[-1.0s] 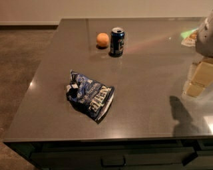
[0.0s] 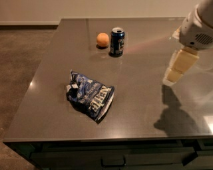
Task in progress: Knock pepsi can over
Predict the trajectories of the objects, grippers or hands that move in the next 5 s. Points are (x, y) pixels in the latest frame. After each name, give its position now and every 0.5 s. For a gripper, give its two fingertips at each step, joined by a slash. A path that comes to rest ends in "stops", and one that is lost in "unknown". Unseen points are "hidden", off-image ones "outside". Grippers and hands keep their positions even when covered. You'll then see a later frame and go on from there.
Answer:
blue Pepsi can: (117, 42) (117, 42) (117, 42) (117, 42) (117, 42) (117, 42) (117, 42) (117, 42) (117, 42) (118, 40) (120, 37)
robot gripper: (167, 83)/(174, 36) (151, 71)/(164, 33) (138, 61)/(156, 31) (129, 55)/(146, 29) (119, 49)/(136, 28) (115, 48)/(132, 27) (111, 46)/(127, 27) (110, 46)/(125, 28) (111, 45)/(120, 31) (113, 43)/(117, 36) (116, 40)/(119, 33)

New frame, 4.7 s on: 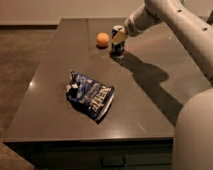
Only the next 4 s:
blue Pepsi can: (118, 40) (121, 36) (125, 37) (129, 41) (129, 44) (130, 47) (126, 52) (121, 57) (115, 62)
robot gripper: (113, 43)/(117, 35) (117, 39)/(120, 32) (121, 41)/(124, 33) (125, 45)/(127, 37) (126, 49)/(128, 40) (128, 53)/(129, 43) (128, 58)/(128, 44) (127, 62)/(128, 44) (126, 67)/(127, 44)

